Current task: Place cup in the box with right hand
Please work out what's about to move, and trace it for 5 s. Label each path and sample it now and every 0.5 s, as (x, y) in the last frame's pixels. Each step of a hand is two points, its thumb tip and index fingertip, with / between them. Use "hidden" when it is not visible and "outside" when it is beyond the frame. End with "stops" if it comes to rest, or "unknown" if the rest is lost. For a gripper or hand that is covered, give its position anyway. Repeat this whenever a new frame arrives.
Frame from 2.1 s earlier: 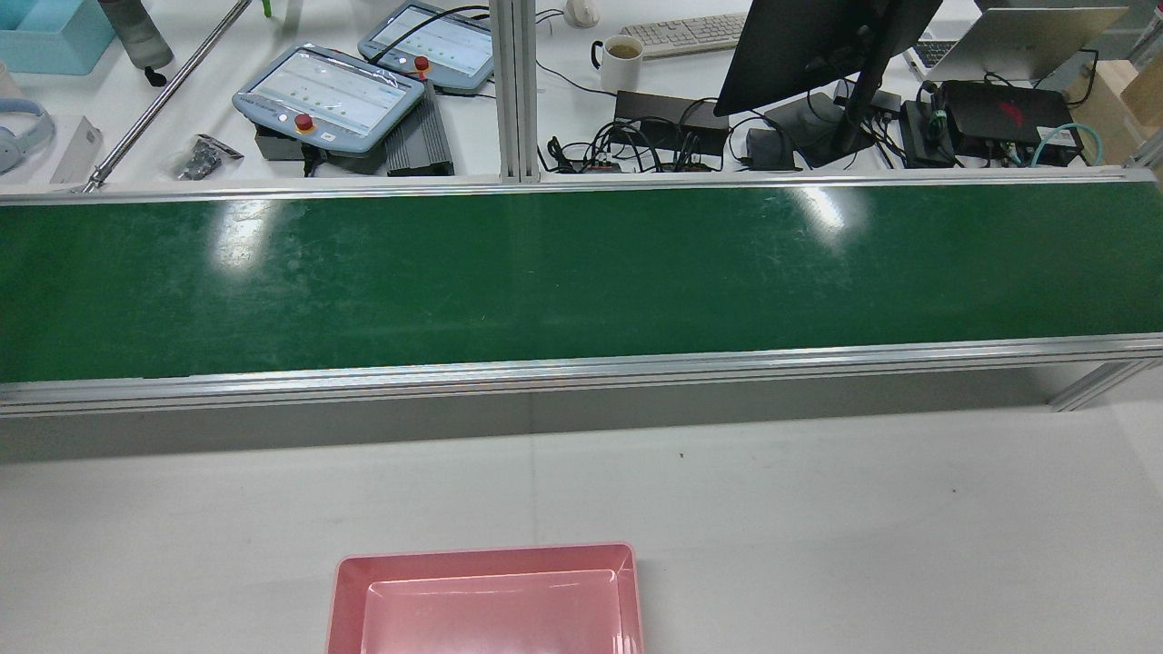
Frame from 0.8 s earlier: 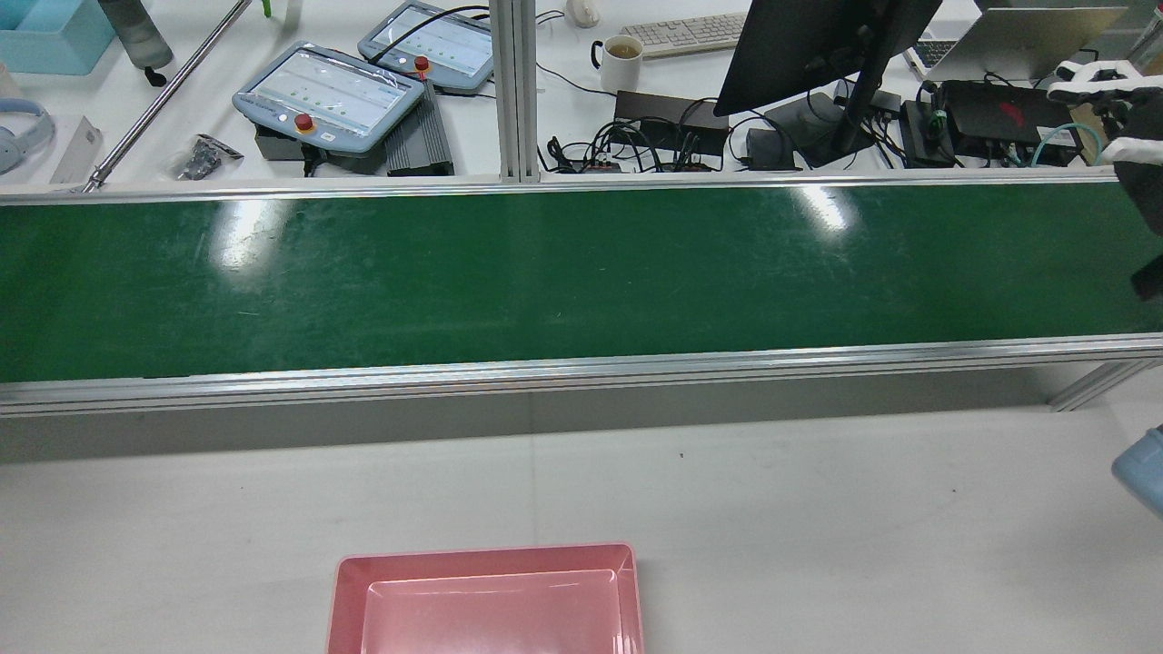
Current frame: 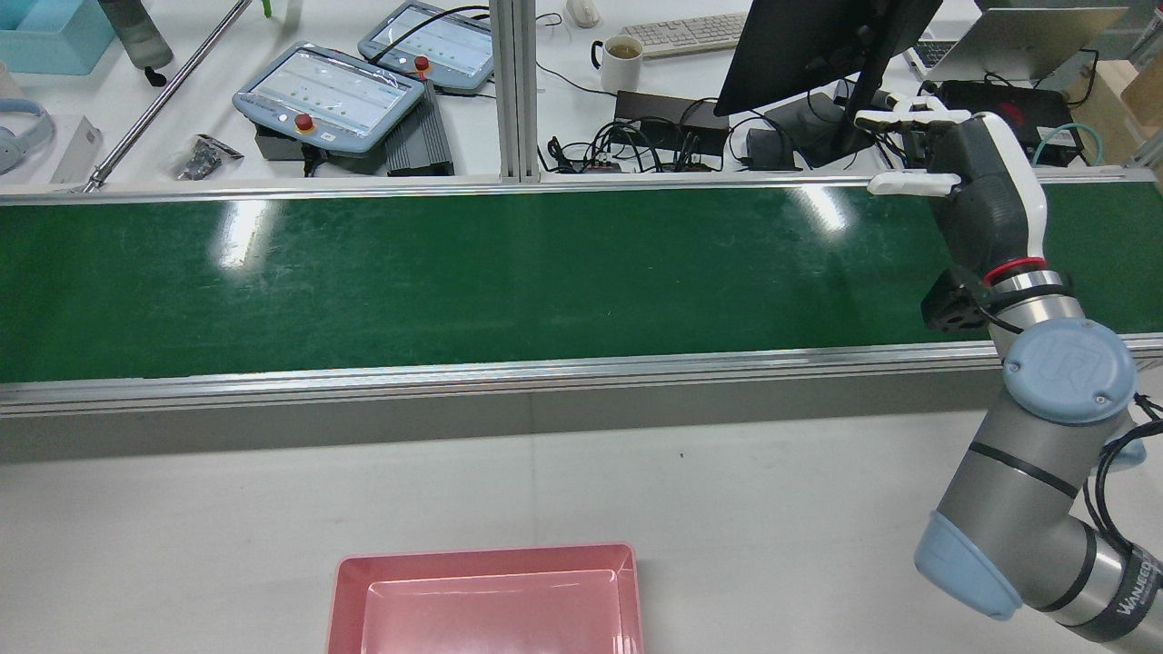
light blue plastic cup: hidden hidden hidden (2, 269) (11, 259) (24, 247) (43, 242) (72, 241) (104, 239) (135, 238) (169, 237)
five-fingered robot hand: (870, 185)/(858, 122) (796, 191)/(798, 128) (790, 186)/(791, 128) (799, 192)/(799, 141) (811, 196)/(809, 145) (826, 186)/(821, 135) (832, 178)/(827, 125) (829, 181)/(824, 126) stops

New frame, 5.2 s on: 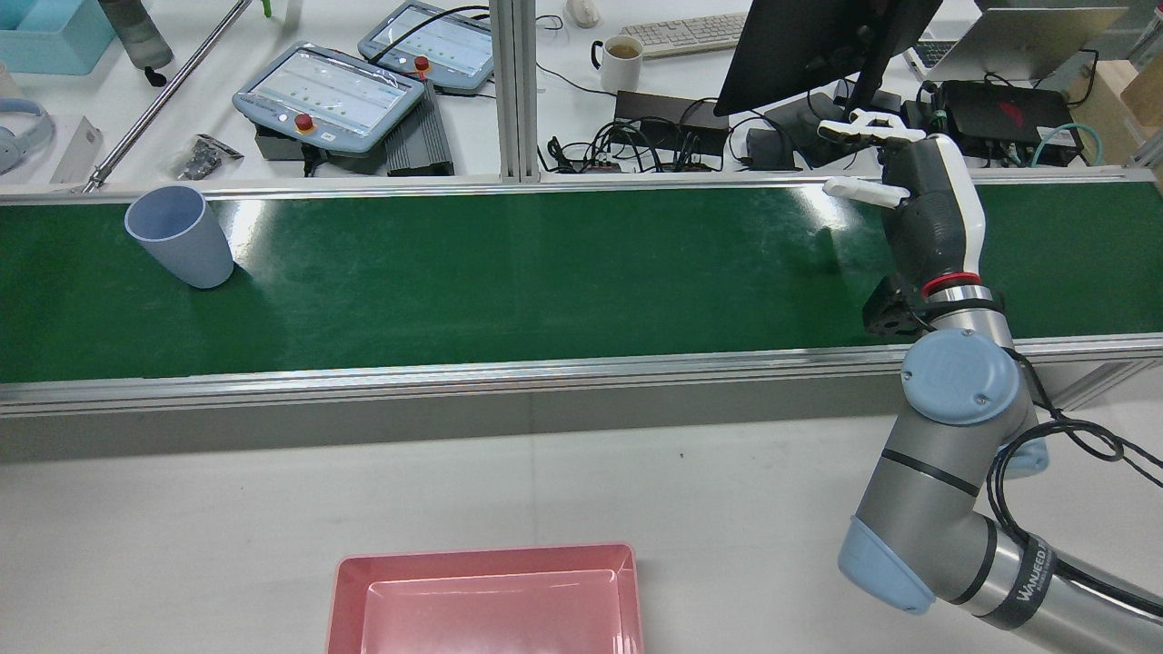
light blue plastic cup: (180, 236) (213, 234) (247, 233) (282, 233) (315, 231) (348, 231) (381, 230) (412, 228) (444, 227) (477, 226) (511, 225)
five-fingered robot hand: (825, 187)/(821, 131) (827, 185)/(822, 129) (836, 185)/(831, 130) (845, 185)/(841, 131) (840, 185)/(833, 136) (825, 199)/(818, 149) (817, 210)/(811, 159) (815, 214)/(810, 164) stops

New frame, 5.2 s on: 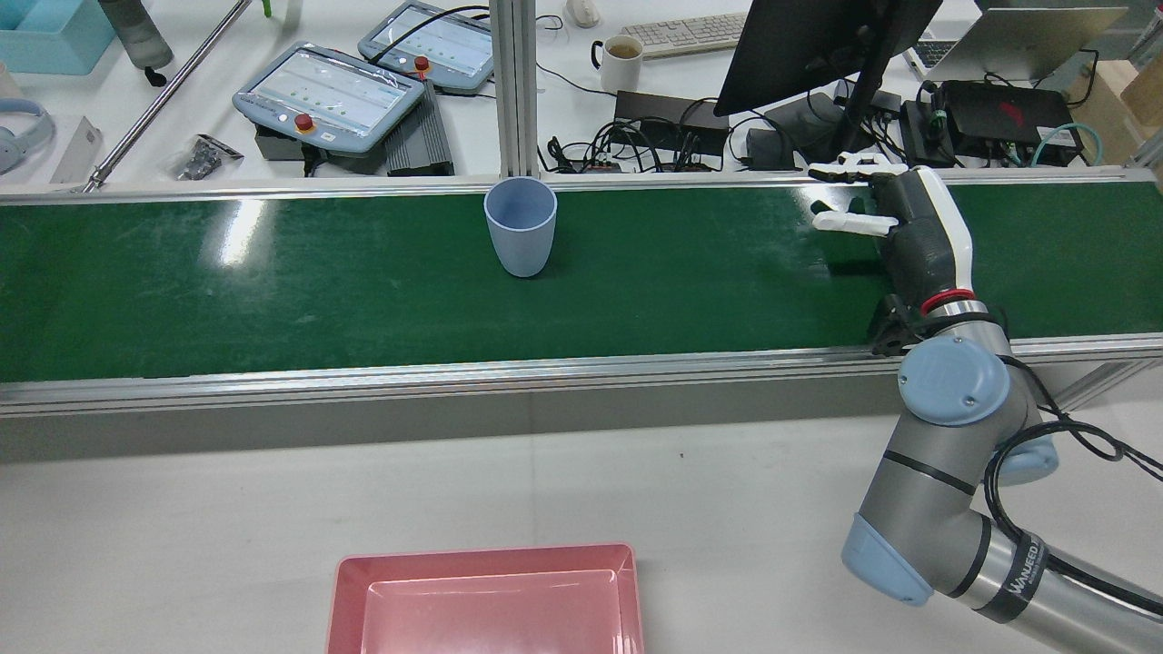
light blue plastic cup: (521, 225) (552, 224) (582, 223) (611, 223) (642, 223) (673, 222) (702, 220) (733, 220) (758, 219) (783, 217) (796, 210)
five-fingered robot hand: (814, 222)/(809, 173) (813, 223)/(808, 174) (810, 226)/(806, 176) (793, 247)/(804, 185) (794, 243)/(802, 184) stops

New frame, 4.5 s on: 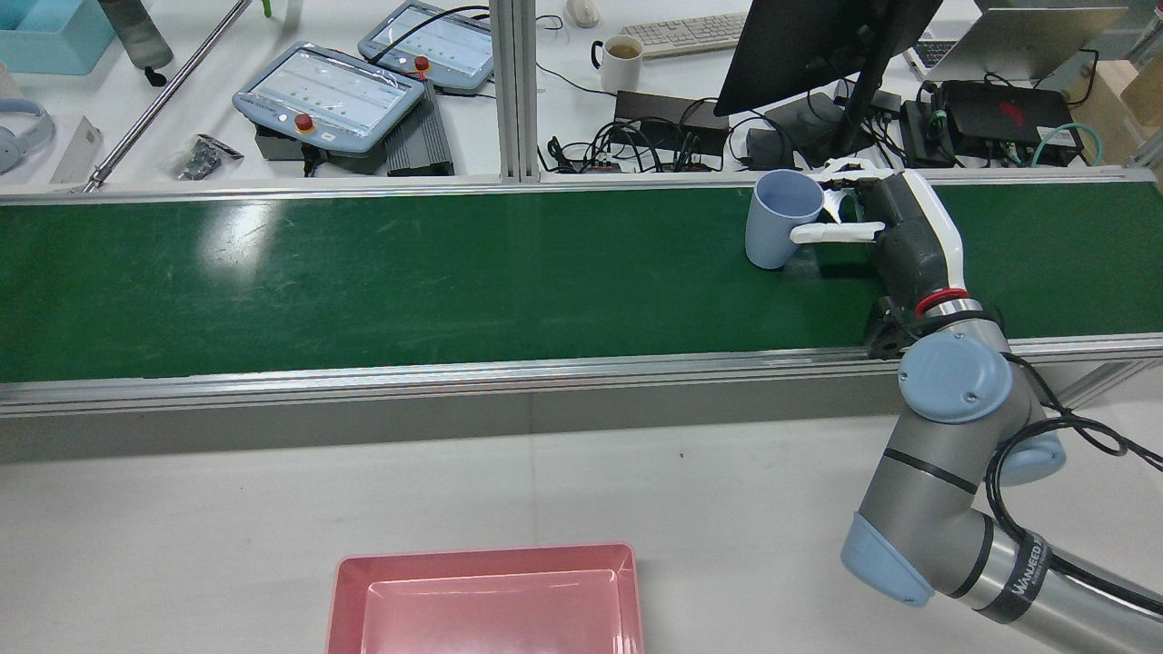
light blue plastic cup: (781, 218) (795, 210) (809, 202) (822, 195) (818, 179) (813, 163) (745, 262) (649, 429) (579, 569) (556, 589) (562, 591)
five-fingered robot hand: (792, 234)/(800, 182) (799, 236)/(807, 171) (805, 237)/(815, 160) (812, 238)/(823, 150) (807, 232)/(809, 127) (802, 226)/(795, 104) (746, 334)/(705, 210) (663, 499)/(599, 384) (601, 633)/(527, 529) (587, 651)/(516, 546) (588, 652)/(519, 552)

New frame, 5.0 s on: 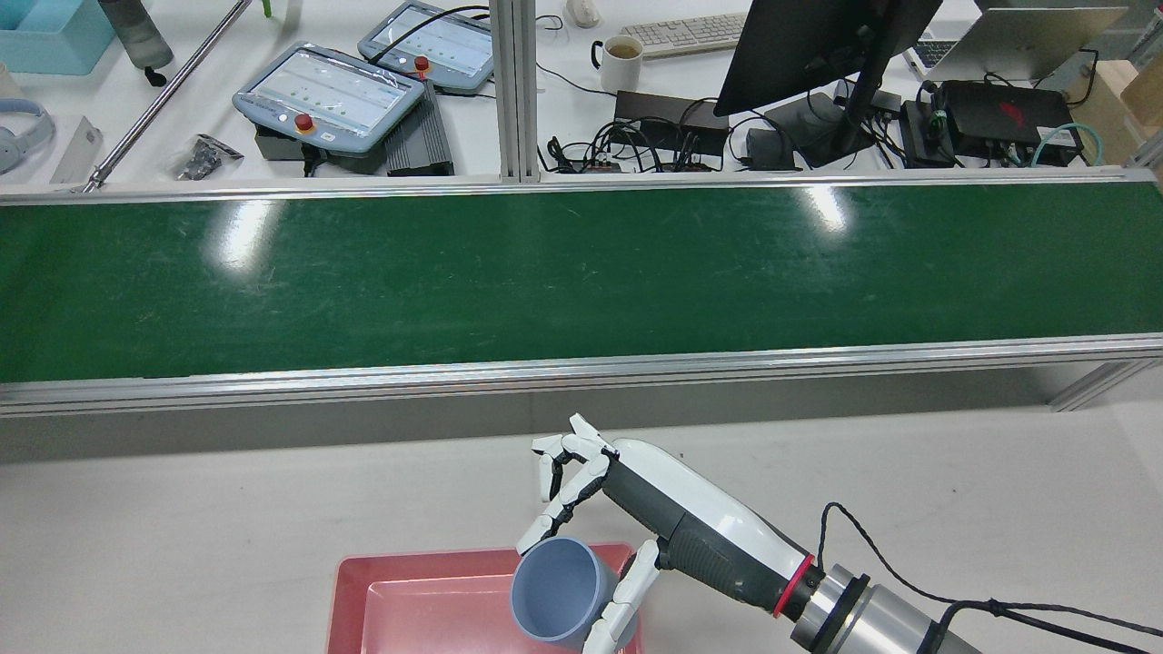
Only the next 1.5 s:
light blue plastic cup: (563, 590) (552, 618) (519, 643) (521, 647)
five-fingered robot hand: (589, 652)/(520, 552) (595, 646)/(529, 524) (662, 565)/(588, 442) (758, 470)/(671, 343)

